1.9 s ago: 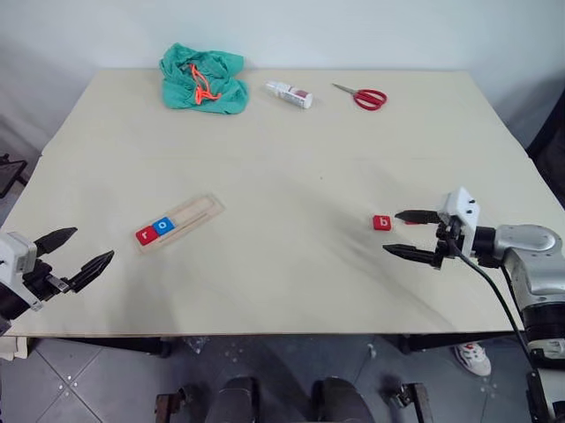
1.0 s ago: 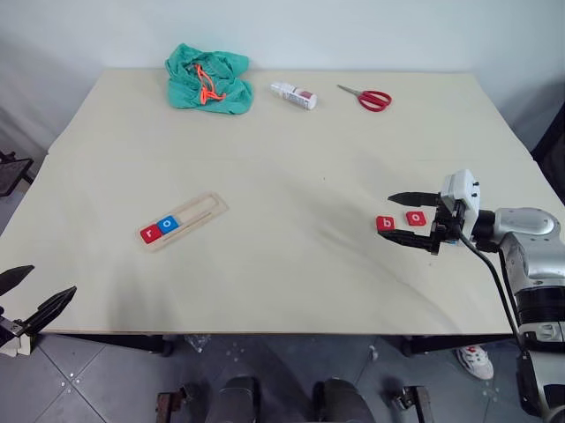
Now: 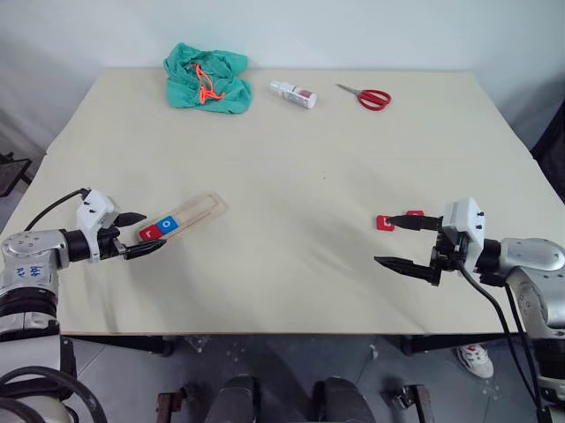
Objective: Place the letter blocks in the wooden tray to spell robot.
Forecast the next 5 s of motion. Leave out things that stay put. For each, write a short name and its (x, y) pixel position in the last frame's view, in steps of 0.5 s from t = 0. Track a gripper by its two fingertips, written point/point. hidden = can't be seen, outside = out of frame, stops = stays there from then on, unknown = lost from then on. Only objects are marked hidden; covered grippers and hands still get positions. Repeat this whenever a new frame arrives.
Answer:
wooden tray: (182, 221) (186, 220) (185, 221) (217, 228) (280, 249) (315, 266) (323, 272) (331, 278) stops
red letter r block: (150, 234) (154, 233) (153, 233) (185, 237) (244, 250) (276, 264) (285, 268) (294, 272) stops
blue letter o block: (167, 225) (171, 224) (170, 224) (202, 230) (262, 248) (295, 264) (303, 268) (312, 273) stops
red letter b block: (385, 223) (388, 224) (386, 223) (389, 224) (391, 225) stops
red letter o block: (416, 218) (418, 219) (417, 219) (420, 219) (423, 219) stops
blue letter t block: hidden hidden (456, 236) (459, 237) (462, 238) (463, 238) stops
left gripper: (147, 217)/(167, 241) (154, 213)/(171, 239) (154, 220)/(170, 243) (189, 224)/(200, 251) (253, 237)/(255, 269) (282, 245)/(283, 281) (284, 237)/(283, 276) (286, 229)/(283, 271) (284, 232)/(285, 276) (279, 235)/(283, 279) (275, 235)/(279, 279)
right gripper: (386, 220)/(373, 257) (396, 220)/(382, 258) (396, 213)/(382, 251) (398, 219)/(387, 259) (406, 233)/(398, 274) (417, 235)/(406, 275) (425, 231)/(409, 269) (434, 227)/(412, 262) (449, 234)/(417, 255) (454, 247)/(417, 262) (452, 243)/(415, 258)

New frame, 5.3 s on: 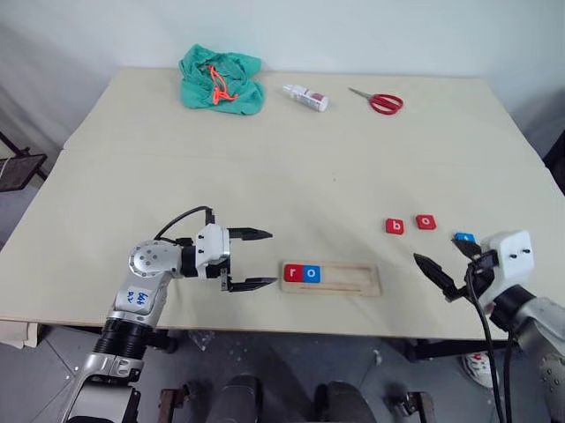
red letter b block: (395, 226) (391, 225) (388, 224) (390, 225) (394, 224) (411, 260) (414, 275) (414, 278) stops
left gripper: (273, 235)/(277, 279) (272, 236)/(277, 280) (272, 238)/(277, 283) (270, 237)/(277, 282) (268, 236)/(275, 281) (270, 238)/(273, 284) (268, 239)/(270, 285) (267, 239)/(269, 285) (263, 239)/(264, 285) (257, 239)/(259, 285) (251, 240)/(253, 285)
right gripper: (451, 239)/(413, 253) (431, 224)/(394, 231) (410, 220)/(374, 220) (400, 222)/(371, 221) (402, 222)/(380, 220) (419, 258)/(397, 256) (425, 272)/(398, 269) (440, 258)/(411, 276) (435, 256)/(415, 283) (424, 258)/(414, 289) (413, 259)/(414, 295)

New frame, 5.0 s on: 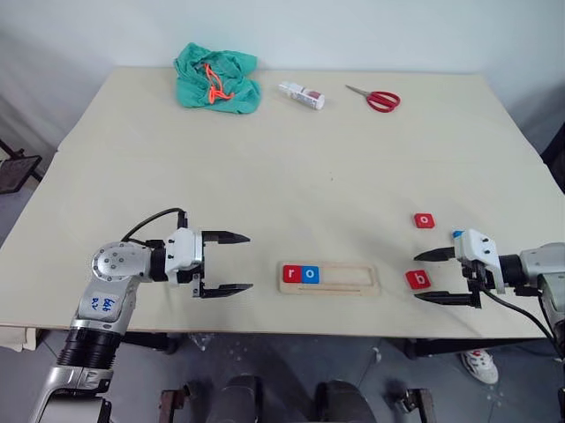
red letter b block: (418, 279) (415, 273) (390, 262) (363, 262) (345, 272) (337, 271) (336, 274) (335, 276) stops
left gripper: (251, 240)/(253, 285) (248, 239)/(252, 285) (257, 243)/(258, 289) (262, 247)/(262, 292) (261, 247)/(261, 292) (259, 246)/(261, 291) (259, 244)/(262, 289) (260, 243)/(263, 288) (264, 240)/(266, 285) stops
right gripper: (413, 259)/(414, 295) (415, 261)/(414, 284) (391, 253)/(389, 272) (364, 253)/(362, 272) (346, 262)/(345, 282) (339, 259)/(339, 280) (348, 250)/(346, 281) (384, 240)/(375, 274) (439, 242)/(411, 263) (468, 241)/(431, 253) (453, 230)/(421, 237)

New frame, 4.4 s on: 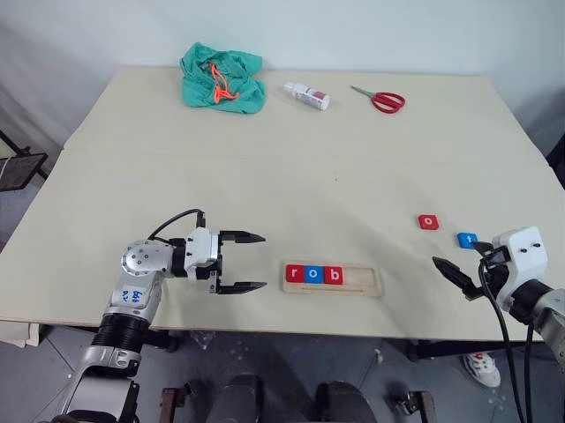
red letter o block: (428, 222) (426, 221) (424, 220) (420, 221) (415, 228) (413, 247) (416, 269) (419, 278) (421, 284) stops
left gripper: (266, 240)/(267, 284) (266, 240)/(268, 284) (267, 240)/(269, 284) (266, 241)/(269, 286) (264, 241)/(268, 285) (267, 241)/(269, 285) (266, 242)/(267, 287) (257, 245)/(258, 290) (250, 247)/(252, 292) (249, 249)/(251, 294) (247, 250)/(249, 296)
right gripper: (471, 243)/(433, 256) (456, 232)/(423, 240) (442, 221)/(413, 223) (429, 218)/(406, 216) (423, 225)/(402, 224) (421, 244)/(399, 244) (426, 263)/(400, 264) (433, 266)/(400, 268) (445, 258)/(410, 269) (432, 260)/(415, 285) (419, 263)/(421, 302)

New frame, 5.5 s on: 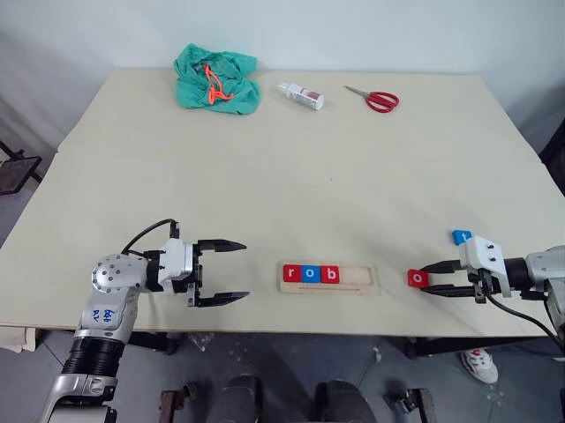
red letter o block: (418, 278) (384, 246) (366, 262) (356, 277) (357, 277) (352, 275) (348, 274) (345, 274) stops
left gripper: (247, 248)/(250, 293) (251, 241)/(254, 286) (252, 239)/(256, 284) (253, 239)/(258, 284) (253, 238)/(259, 283) (254, 238)/(260, 282) (254, 237)/(260, 281) (254, 237)/(260, 281) (256, 235)/(261, 280) (260, 235)/(263, 279) (262, 236)/(264, 279)
right gripper: (420, 269)/(420, 289) (389, 237)/(385, 257) (369, 252)/(368, 274) (359, 264)/(360, 288) (376, 241)/(373, 275) (368, 260)/(367, 277) (359, 272)/(358, 279) (359, 275)/(358, 278) (400, 258)/(389, 270) (466, 252)/(433, 263) (487, 248)/(450, 251)

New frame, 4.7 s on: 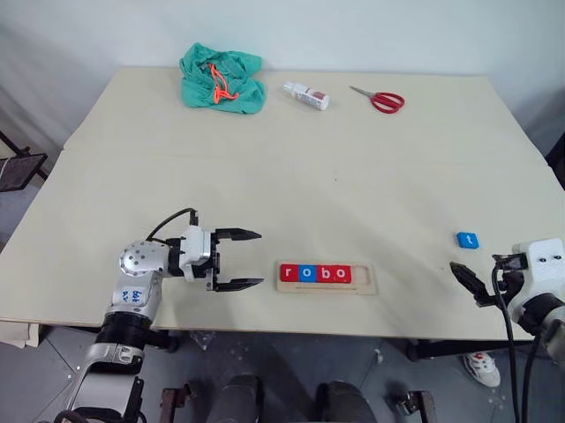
blue letter t block: (468, 241) (467, 240) (467, 241) (438, 260) (405, 278) (404, 280) (405, 281) (404, 280) (399, 276) (382, 259) (366, 269)
right gripper: (493, 256)/(450, 262) (483, 242)/(450, 244) (477, 237)/(452, 236) (447, 256)/(426, 256) (415, 274)/(393, 273) (428, 255)/(407, 276) (422, 253)/(414, 288) (408, 256)/(412, 295) (400, 260)/(404, 287) (386, 250)/(385, 269) (369, 260)/(369, 279)

